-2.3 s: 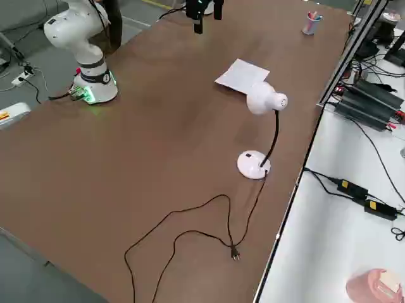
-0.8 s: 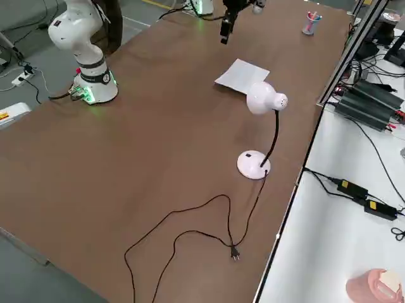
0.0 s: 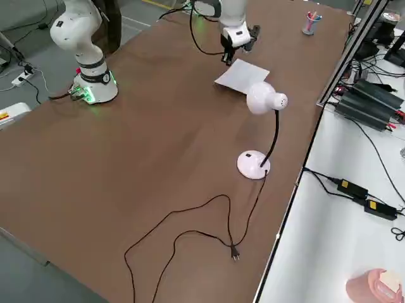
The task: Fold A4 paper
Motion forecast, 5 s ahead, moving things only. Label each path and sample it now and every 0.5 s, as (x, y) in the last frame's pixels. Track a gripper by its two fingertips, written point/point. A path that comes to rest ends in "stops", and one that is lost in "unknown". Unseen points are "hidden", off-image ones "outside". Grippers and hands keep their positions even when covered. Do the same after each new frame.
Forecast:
white A4 paper: (242, 76) (242, 76) (242, 76) (243, 76) (243, 76) (246, 72) (247, 71) (248, 70) (248, 69) stops
robot's left gripper: outside (283, 24)/(283, 24) (272, 51)/(272, 51) (265, 66)/(265, 66) (263, 69)/(263, 69) stops
robot's right gripper: (229, 64)/(229, 64) (226, 78)/(226, 78) (219, 85)/(220, 85) (216, 87)/(216, 87) (220, 87)/(220, 87) (223, 86)/(224, 85) (226, 81)/(226, 81) (227, 75)/(228, 75) (230, 70)/(230, 70) (234, 63)/(234, 63) (234, 64)/(234, 64)

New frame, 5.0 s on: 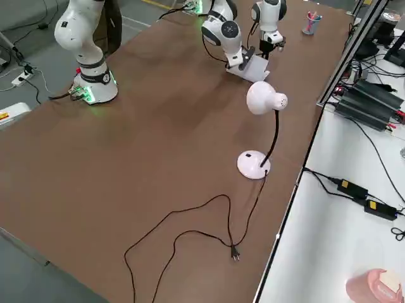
robot's left gripper: (263, 70)/(263, 70) (263, 70)/(263, 70) (268, 65)/(268, 65) (272, 60)/(272, 60) (278, 59)/(278, 56) (288, 52)/(289, 45) (303, 44)/(300, 37) (314, 37)/(310, 32) (323, 22)/(322, 18) outside outside
robot's right gripper: (234, 64)/(234, 64) (233, 66)/(233, 66) (233, 66)/(233, 66) (233, 68)/(233, 68) (235, 68)/(235, 67) (239, 71)/(239, 71) (245, 73)/(245, 73) (250, 75)/(250, 75) (256, 78)/(256, 78) (262, 78)/(262, 78) (269, 61)/(270, 59)

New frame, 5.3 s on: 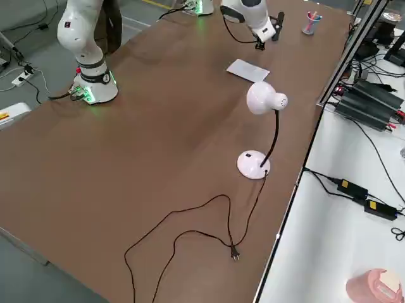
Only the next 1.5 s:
robot's right gripper: (263, 48)/(265, 38) (237, 60)/(238, 44) (210, 43)/(218, 30) (185, 26)/(201, 14)

